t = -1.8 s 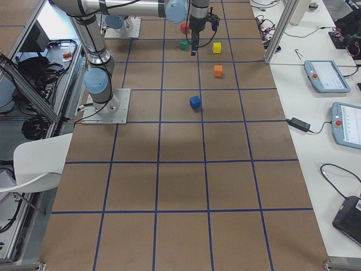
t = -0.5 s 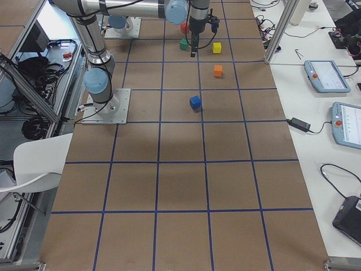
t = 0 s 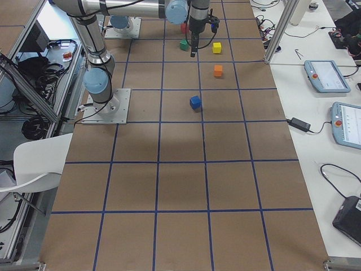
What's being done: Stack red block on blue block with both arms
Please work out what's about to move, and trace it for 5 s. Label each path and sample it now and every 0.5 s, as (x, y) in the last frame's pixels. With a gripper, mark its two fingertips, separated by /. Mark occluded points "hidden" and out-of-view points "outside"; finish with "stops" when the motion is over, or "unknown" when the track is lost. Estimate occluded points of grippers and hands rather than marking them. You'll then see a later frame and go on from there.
red block: (184, 27) hidden hidden hidden hidden (199, 52) (199, 57) stops
left gripper: (184, 29)/(184, 25) (188, 29)/(188, 25) (191, 28)/(191, 24) (194, 31)/(194, 27) (196, 41)/(196, 37) (198, 51)/(198, 47) (199, 58)/(199, 54) (200, 52)/(200, 48) (202, 40)/(202, 36) (203, 31)/(203, 27) outside
right gripper: (193, 56)/(193, 50) (193, 57)/(193, 50) (192, 57)/(192, 50) (192, 57)/(192, 50) (192, 57)/(192, 50) (192, 56)/(192, 50) (194, 57)/(194, 50) (197, 57)/(197, 51) (201, 58)/(201, 51) (205, 59)/(205, 52) (207, 58)/(207, 51)

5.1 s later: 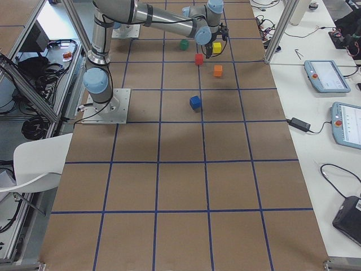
red block: (199, 59) (199, 59) (199, 59) (199, 59) (202, 56) (203, 59) (203, 71) (203, 83) (199, 91) (197, 94) (196, 95)
right gripper: (208, 58)/(207, 51) (205, 60)/(205, 53) (203, 61)/(202, 55) (202, 61)/(201, 55) (205, 59)/(204, 54) (207, 61)/(205, 56) (207, 73)/(206, 68) (207, 86)/(206, 80) (204, 94)/(201, 89) (202, 96)/(199, 91) (201, 98)/(198, 93)

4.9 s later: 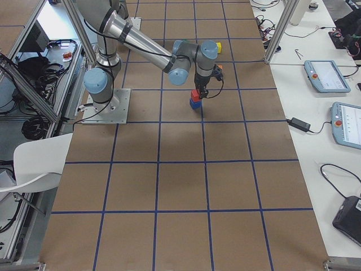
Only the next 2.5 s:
right gripper: (201, 98)/(198, 93) (201, 98)/(198, 93) (200, 99)/(198, 93) (200, 99)/(197, 93) (202, 85)/(200, 78) (203, 70)/(202, 63)

